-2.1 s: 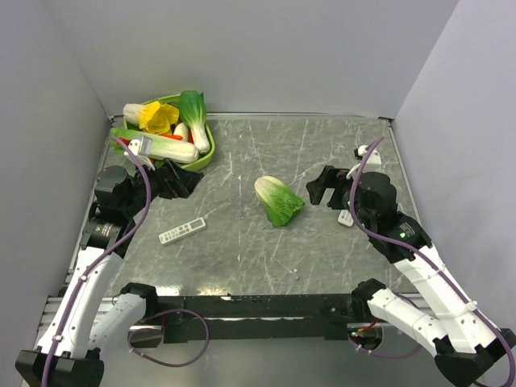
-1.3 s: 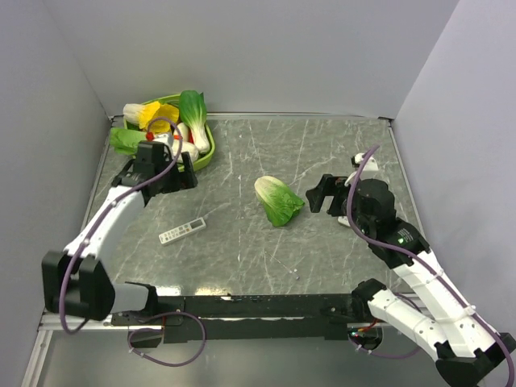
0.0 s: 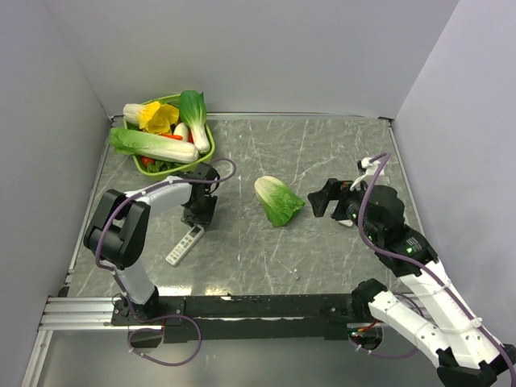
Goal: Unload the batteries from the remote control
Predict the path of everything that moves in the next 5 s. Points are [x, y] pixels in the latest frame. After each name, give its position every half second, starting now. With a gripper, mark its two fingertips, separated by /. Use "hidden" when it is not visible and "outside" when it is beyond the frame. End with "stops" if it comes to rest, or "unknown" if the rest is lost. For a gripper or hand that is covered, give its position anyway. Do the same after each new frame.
long white remote control: [185, 245] [187, 248] [190, 251] [235, 216] [240, 211] [240, 207] [243, 199] [241, 197] [235, 202] [221, 203] [221, 206]
white battery cover: hidden hidden hidden hidden hidden hidden hidden [245, 209] [240, 214] [229, 214] [230, 217]
robot's left gripper: [193, 226]/[206, 229] [184, 231]/[206, 234] [191, 238]/[201, 239] [232, 201]/[239, 201] [239, 197]/[240, 200] [238, 195]/[239, 199] [232, 189]/[241, 190] [233, 190]/[245, 188] [235, 192]/[237, 192] [215, 192]/[217, 192] [215, 194]/[217, 194]
robot's right gripper: [309, 195]/[335, 194] [308, 196]/[334, 195] [307, 198]/[333, 197] [273, 226]/[285, 213] [248, 237]/[255, 223] [243, 232]/[245, 227] [245, 218]/[251, 212] [245, 221]/[252, 216] [239, 227]/[252, 217] [229, 211]/[242, 207] [224, 212]/[229, 211]

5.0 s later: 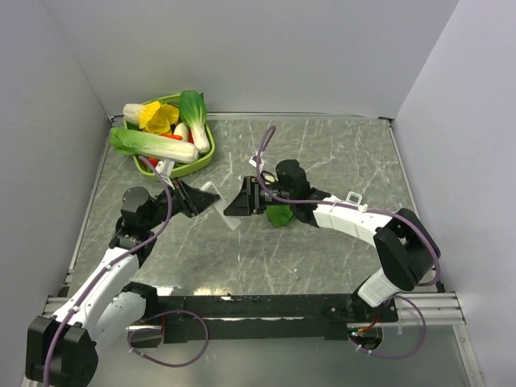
long white remote control: [221, 206] [217, 205] [211, 201] [216, 214] [226, 224] [230, 227] stops
white battery cover: [230, 217] [227, 218] hidden [211, 253] stops
short white remote with screen and beige back: [350, 209] [350, 209] [350, 209] [350, 209] [350, 209] [350, 209] [350, 209] [350, 209] [350, 209] [299, 190] [262, 215]
robot's left gripper: [216, 194]/[218, 195] [211, 193]/[213, 193] [204, 190]/[206, 190] [204, 203]/[207, 202] [226, 217]/[230, 215] [219, 211]/[236, 204] [202, 190]/[222, 185] [195, 197]/[216, 191] [194, 200]/[215, 193] [212, 190]/[227, 190] [236, 188]/[244, 193]
robot's right gripper: [224, 212]/[230, 211] [225, 213]/[229, 211] [231, 221]/[235, 220] [240, 220]/[246, 218] [255, 213]/[265, 209] [283, 204]/[307, 202] [339, 200]/[363, 209] [340, 206]/[361, 215] [343, 210]/[354, 215] [291, 194]/[301, 193] [259, 223]/[262, 217]

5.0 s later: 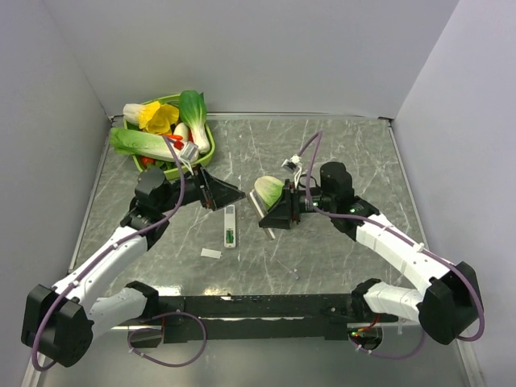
short white remote with screen and beige back: [262, 215] [260, 219] [259, 221] [258, 233] [258, 235] [258, 232] [256, 226] [246, 224] [245, 226] [240, 225] [240, 226]
robot's left gripper: [236, 188]/[244, 193] [241, 196]/[248, 203] [252, 204]/[254, 204] [248, 199]/[248, 199] [209, 195]/[226, 187] [189, 198]/[206, 187] [196, 202]/[214, 194] [229, 213]/[244, 209] [236, 211]/[240, 209] [236, 211]/[239, 208] [237, 208]/[240, 205]
robot's right gripper: [259, 223]/[262, 217] [257, 227]/[259, 223] [255, 226]/[258, 222] [257, 215]/[270, 210] [252, 236]/[268, 226] [254, 248]/[270, 236] [259, 244]/[271, 235] [244, 244]/[254, 235] [243, 241]/[253, 233] [242, 242]/[259, 222] [255, 228]/[256, 226]

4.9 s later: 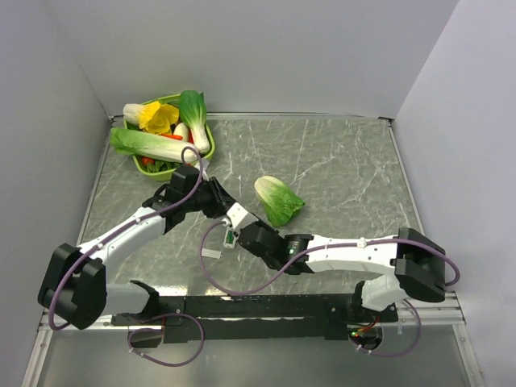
short white remote with screen and beige back: [240, 226] hidden hidden [252, 235] [252, 237] [252, 238] [250, 240] [247, 241] stops
robot's left gripper: [237, 208]/[240, 205] [215, 193]/[230, 187] [227, 209]/[235, 214] [238, 230]/[242, 235] [237, 227]/[243, 233] [236, 225]/[240, 229] [239, 227]/[239, 227] [235, 231]/[236, 231] [228, 235]/[228, 235] stops
robot's right gripper: [253, 230]/[258, 224] [266, 218]/[269, 213] [258, 250]/[258, 245] [259, 246]/[259, 242] [259, 247]/[259, 243] [259, 248]/[259, 244] [260, 248]/[259, 244] [264, 226]/[272, 215] [256, 231]/[271, 226] [238, 237]/[253, 233] [233, 239]/[248, 235]

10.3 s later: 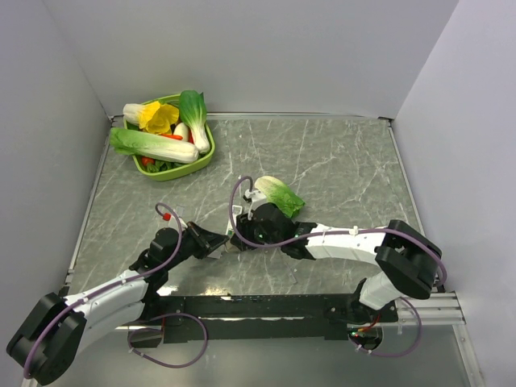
robot's right gripper: [231, 241]/[240, 237] [230, 241]/[239, 237] [231, 241]/[241, 236] [233, 241]/[242, 236] [234, 237]/[244, 231] [256, 238]/[267, 233] [234, 237]/[249, 229] [232, 241]/[246, 233] [234, 244]/[247, 236] [235, 242]/[247, 236] [253, 236]/[267, 232]

